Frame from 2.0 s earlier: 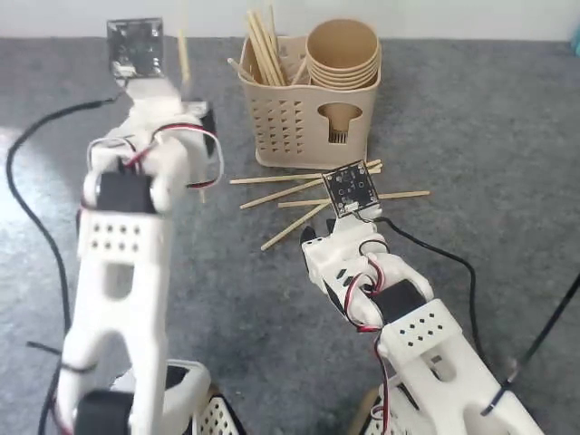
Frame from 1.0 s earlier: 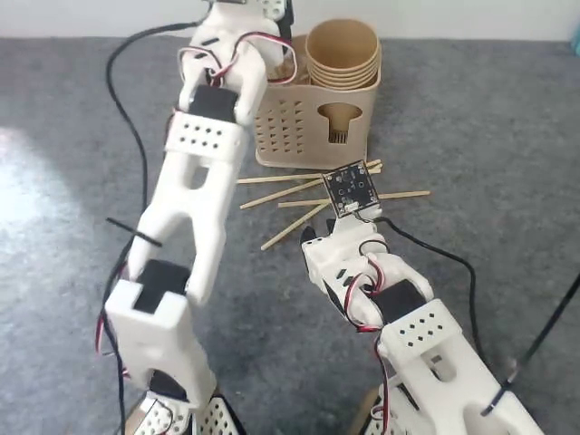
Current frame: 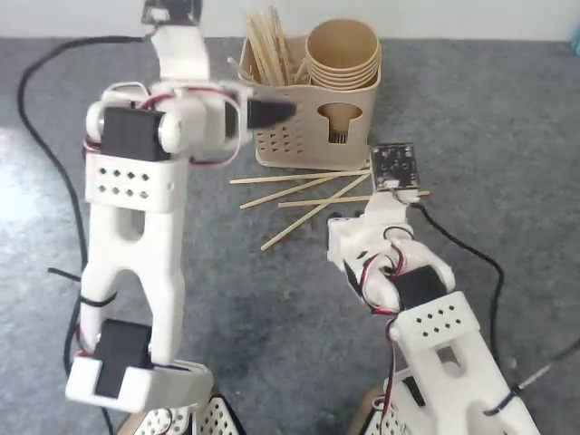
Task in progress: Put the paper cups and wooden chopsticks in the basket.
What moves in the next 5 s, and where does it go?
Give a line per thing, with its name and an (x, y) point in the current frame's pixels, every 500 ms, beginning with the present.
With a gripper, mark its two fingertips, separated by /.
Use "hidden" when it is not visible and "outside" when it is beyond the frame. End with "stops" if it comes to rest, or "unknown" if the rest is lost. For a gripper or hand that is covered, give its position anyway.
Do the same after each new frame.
wooden chopstick: (353, 198) (353, 198) (353, 198) (355, 203) (356, 208) (355, 203) (333, 171) (304, 132) hidden (285, 59) (281, 74)
left gripper: (192, 98)/(297, 110) (184, 170)/(277, 177) (179, 199)/(264, 207) (179, 198)/(258, 200) (179, 196)/(253, 194) (179, 196)/(252, 193) (179, 195)/(252, 193) (179, 195)/(252, 192) (179, 195)/(252, 192) (182, 195)/(254, 193) (187, 195)/(261, 194)
right gripper: (333, 215)/(359, 212) (350, 212)/(373, 203) (353, 211)/(370, 190) (355, 213)/(369, 194) (357, 215)/(367, 198) (355, 207)/(361, 201) (337, 178)/(343, 172) (311, 87)/(318, 83) (299, 0)/(308, 0) (292, 17)/(310, 15) (317, 58)/(357, 52)

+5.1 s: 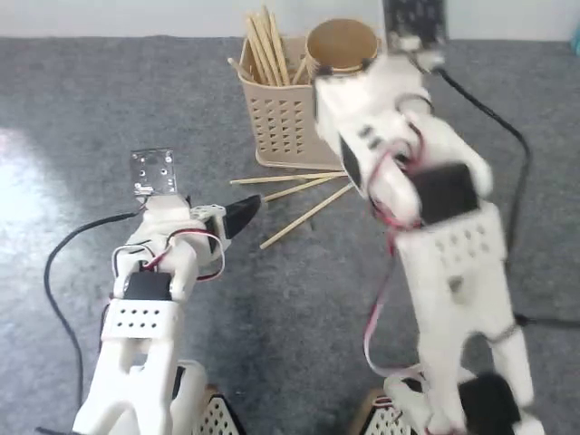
wooden chopstick: (322, 207) (322, 207) (322, 207) (322, 207) (318, 213) (314, 220) (321, 230) (322, 181) (288, 82) (257, 51) (258, 45)
left gripper: (188, 195)/(262, 195) (233, 205)/(304, 216) (256, 204)/(305, 222) (269, 207)/(305, 228) (276, 218)/(301, 234) (281, 231)/(293, 241) (286, 247)/(292, 253) (281, 212)/(288, 217) (264, 109)/(273, 112) (255, 31)/(264, 32) (259, 0)/(268, 0)
right gripper: (322, 66)/(366, 60) (365, 174)/(406, 171) (385, 243)/(421, 243) (383, 256)/(418, 257) stops

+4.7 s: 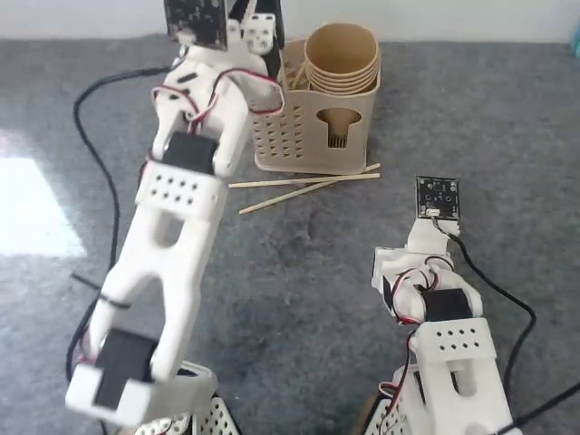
wooden chopstick: (245, 38) (265, 49) (277, 60) (292, 75) (294, 77) (296, 79) (298, 73) (299, 70) (292, 77) (293, 78) (291, 82)
wooden chopstick: (310, 188) (310, 188) (310, 188) (310, 188) (310, 188) (310, 188) (310, 186) (310, 184) (303, 192) (284, 227) (327, 287)
wooden chopstick: (304, 180) (304, 180) (304, 180) (304, 180) (304, 180) (304, 180) (306, 179) (306, 178) (303, 180) (304, 202) (305, 206)
left gripper: (251, 0)/(260, 0) (260, 1)/(271, 2) (256, 10)/(284, 16) (255, 42)/(314, 52) (253, 106)/(302, 119) (252, 170)/(289, 187) (254, 189)/(285, 205) (261, 189)/(278, 200) (264, 210)/(271, 217) (267, 245)/(275, 250) (272, 241)/(288, 252)
right gripper: (381, 258)/(415, 260) (381, 258)/(415, 260) (381, 258)/(415, 260) (381, 258)/(415, 260) (381, 259)/(415, 261) (381, 259)/(415, 261) (381, 259)/(415, 261) (381, 259)/(415, 261) (381, 259)/(415, 261) (381, 259)/(415, 261) (371, 274)/(404, 272)

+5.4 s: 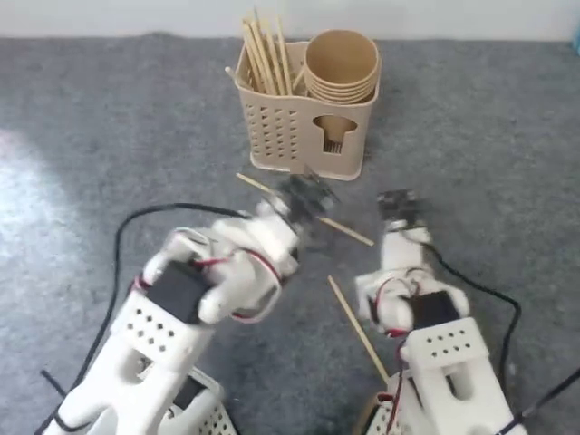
wooden chopstick: (362, 335) (362, 335) (364, 339) (347, 296) (319, 212) (297, 109) (286, 56) (283, 79) (282, 83) stops
wooden chopstick: (305, 209) (305, 209) (305, 209) (305, 209) (305, 209) (305, 209) (305, 209) (305, 209) (305, 209) (305, 209) (289, 221)
left gripper: (276, 237)/(299, 254) (205, 201)/(252, 204) (199, 199)/(247, 204) (194, 197)/(240, 197) (190, 195)/(236, 192) (197, 206)/(240, 201) (201, 212)/(242, 207) (226, 203)/(267, 196) (262, 211)/(300, 200) (272, 215)/(306, 203) (279, 219)/(292, 215)
right gripper: (362, 285)/(395, 280) (326, 313)/(357, 299) (335, 306)/(353, 298) (324, 248)/(336, 244) (306, 160)/(316, 158) (288, 60)/(298, 59) (279, 0)/(294, 0) (307, 0)/(344, 0) (377, 81)/(418, 83) (397, 107)/(438, 109) (399, 110)/(439, 112)

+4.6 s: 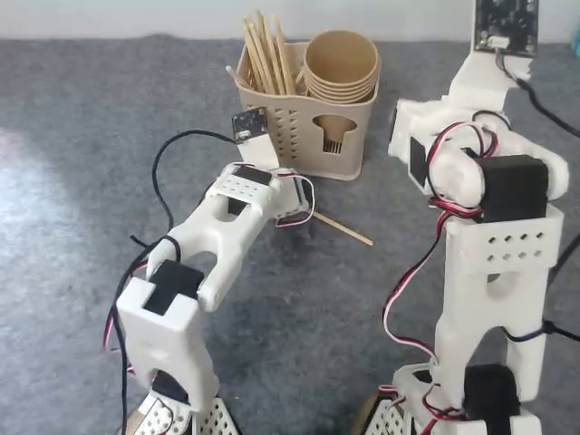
wooden chopstick: (305, 209) (285, 224) (269, 242) (247, 240) (247, 240) (244, 242) (225, 234) (204, 173) (200, 84) (236, 43) (264, 55)
left gripper: (273, 216)/(305, 203) (280, 220)/(288, 217) (264, 233)/(273, 230) (224, 206)/(253, 194) (220, 216)/(253, 205) (226, 235)/(250, 228) (220, 221)/(229, 219) (198, 161)/(207, 159) (191, 60)/(201, 59) (226, 0)/(236, 0) (252, 1)/(274, 3)
right gripper: (399, 109)/(439, 111) (399, 111)/(439, 112) (401, 118)/(440, 118) (397, 159)/(433, 158) (399, 190)/(433, 188) (400, 191)/(434, 188) (398, 198)/(432, 195) (386, 236)/(419, 231) (366, 277)/(395, 268) (357, 276)/(385, 266) (356, 276)/(384, 266)

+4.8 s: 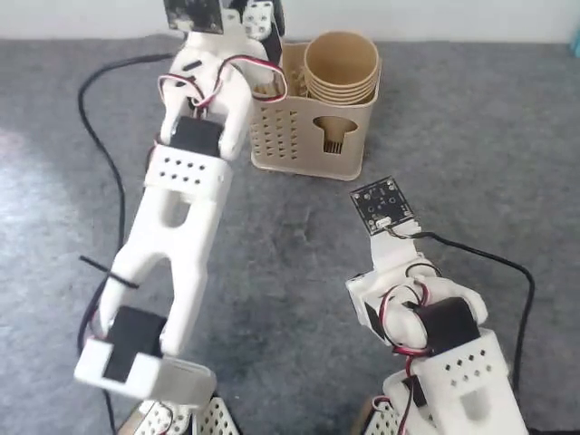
wooden chopstick: (260, 47) (270, 66) (277, 81) stops
left gripper: (251, 0)/(260, 0) (255, 2)/(295, 7) (248, 10)/(318, 19) (162, 73)/(247, 81) (130, 179)/(178, 174) (156, 221)/(179, 217) (178, 260)/(189, 257) (185, 274)/(195, 273) stops
right gripper: (356, 276)/(384, 266) (356, 274)/(384, 264) (355, 273)/(383, 263) (387, 256)/(417, 253) (403, 258)/(420, 257) (401, 276)/(413, 275) (395, 292)/(405, 291) (389, 296)/(400, 295) stops

